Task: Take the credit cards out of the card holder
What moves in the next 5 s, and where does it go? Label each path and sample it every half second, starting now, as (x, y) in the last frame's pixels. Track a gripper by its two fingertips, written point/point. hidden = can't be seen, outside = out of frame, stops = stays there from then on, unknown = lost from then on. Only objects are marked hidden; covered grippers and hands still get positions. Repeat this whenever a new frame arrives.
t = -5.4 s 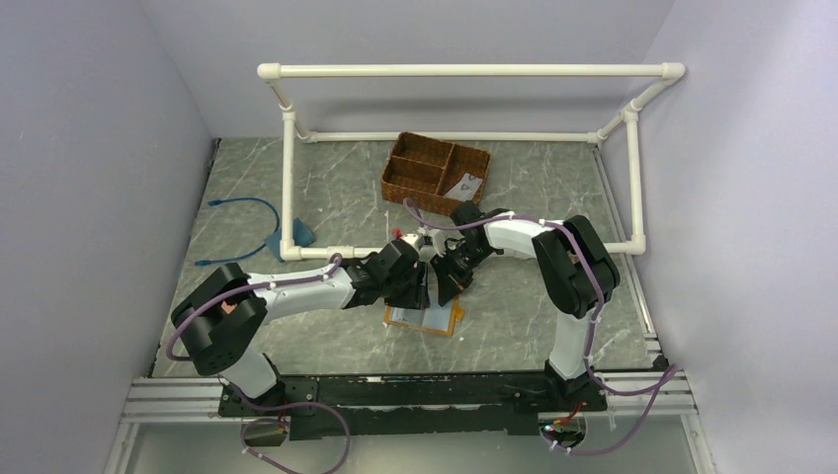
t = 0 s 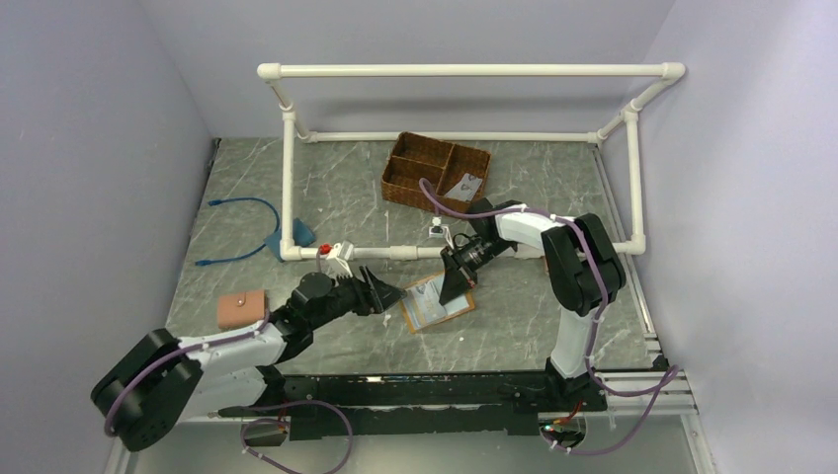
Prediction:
left gripper: (402, 292)/(395, 300) (403, 293)/(397, 301) (405, 295)/(399, 302) (406, 296)/(401, 303) (408, 297)/(402, 304) (409, 299)/(404, 305) (411, 300)/(406, 306) (412, 301)/(407, 308) stops

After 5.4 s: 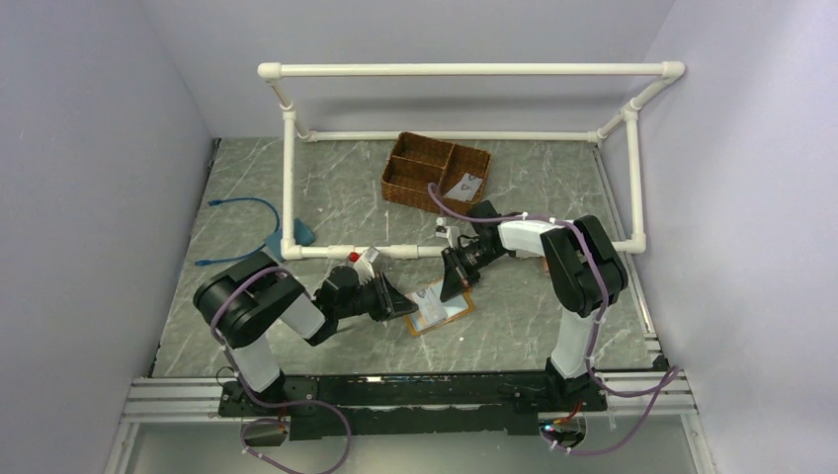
left gripper: (418, 306)/(414, 312) (417, 305)/(413, 310) (417, 303)/(413, 309) (417, 302)/(412, 308) (417, 300)/(412, 306) (417, 299)/(412, 305) (419, 297)/(414, 303) (417, 302)/(411, 307) (403, 293)/(395, 300) (410, 299)/(392, 311) (417, 303)/(398, 316)

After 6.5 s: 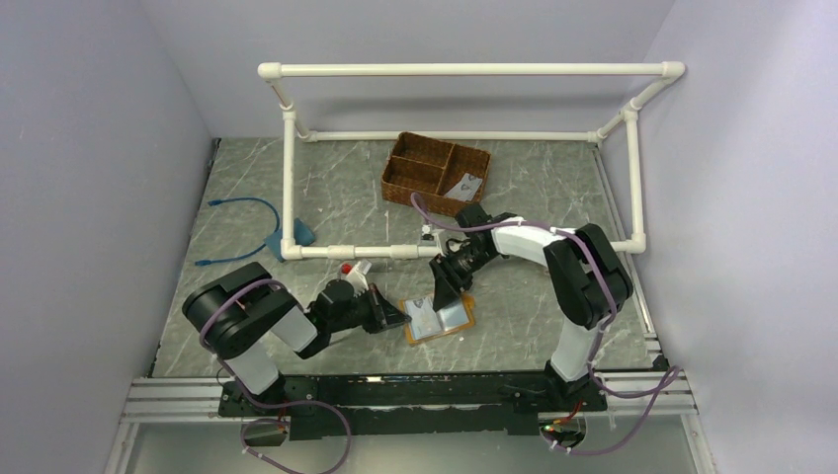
orange card holder: (437, 318) (428, 319) (424, 321) (423, 323) (422, 325) (422, 325) (423, 325) (423, 324) (418, 316) (414, 311) (415, 303)
left gripper: (411, 318)/(409, 321) (399, 316)/(396, 320) (395, 317)/(392, 321) (396, 319)/(392, 325) (397, 321)/(392, 328) (404, 319)/(395, 329) (407, 315)/(397, 326) (409, 314)/(403, 320) (405, 311)/(402, 315) (400, 310)/(397, 314) (403, 304)/(400, 308)
right gripper: (433, 309)/(437, 309) (436, 321)/(441, 323) (431, 323)/(437, 326) (421, 317)/(426, 321) (411, 311)/(416, 316) (409, 310)/(414, 316) (410, 311)/(415, 316) (420, 320)/(426, 323) (424, 315)/(428, 317) (419, 311)/(423, 312) (418, 306)/(422, 307)

